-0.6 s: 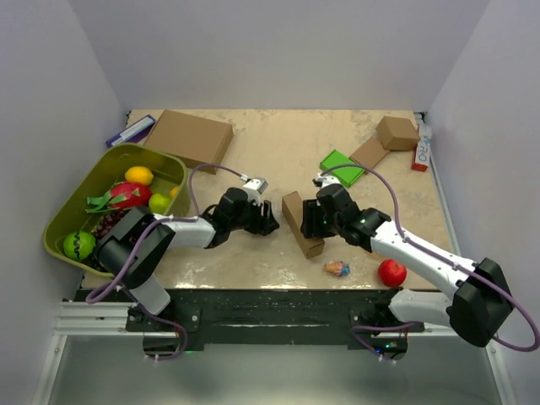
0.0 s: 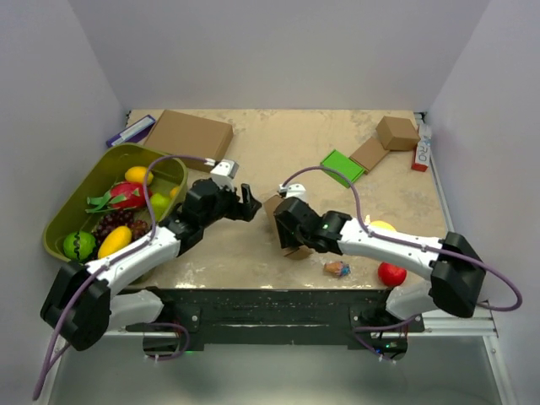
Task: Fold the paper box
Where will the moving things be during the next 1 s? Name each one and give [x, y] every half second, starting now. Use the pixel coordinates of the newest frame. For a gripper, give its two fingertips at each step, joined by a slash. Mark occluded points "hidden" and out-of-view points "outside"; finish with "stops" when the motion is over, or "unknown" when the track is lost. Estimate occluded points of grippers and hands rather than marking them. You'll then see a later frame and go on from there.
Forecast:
brown rectangular paper box: [288, 227] [272, 236] [271, 237]
robot's left gripper: [240, 198]/[260, 204] [207, 178]/[232, 181] [178, 166]/[207, 167]
robot's right gripper: [282, 237]/[296, 233] [262, 233]/[290, 224] [338, 165]/[364, 172]

